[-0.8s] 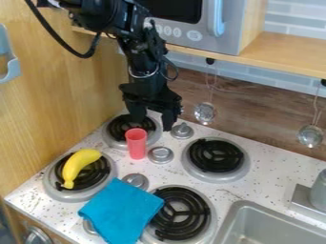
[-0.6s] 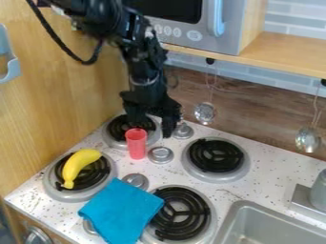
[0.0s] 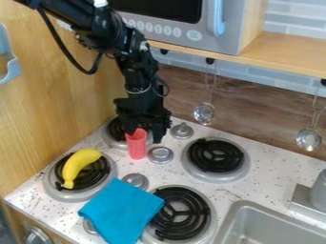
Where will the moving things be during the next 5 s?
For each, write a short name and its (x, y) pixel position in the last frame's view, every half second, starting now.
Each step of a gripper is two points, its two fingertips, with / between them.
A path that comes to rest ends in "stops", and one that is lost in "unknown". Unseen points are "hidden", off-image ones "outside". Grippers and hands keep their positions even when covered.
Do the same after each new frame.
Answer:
red plastic cup: (136, 144) (136, 144) (136, 144) (134, 145) (130, 146) (146, 149) (162, 151) (188, 158) (214, 158) (224, 170) (224, 184)
black robot gripper: (130, 135)/(157, 143) (129, 130)/(154, 137) (129, 132)/(153, 139) (130, 139)/(149, 145) (132, 148)/(143, 152) (149, 150)/(158, 155) (165, 152)/(172, 157) (192, 160)/(198, 165) (219, 162)/(226, 167) (229, 174)/(235, 179) (229, 190)/(235, 196)

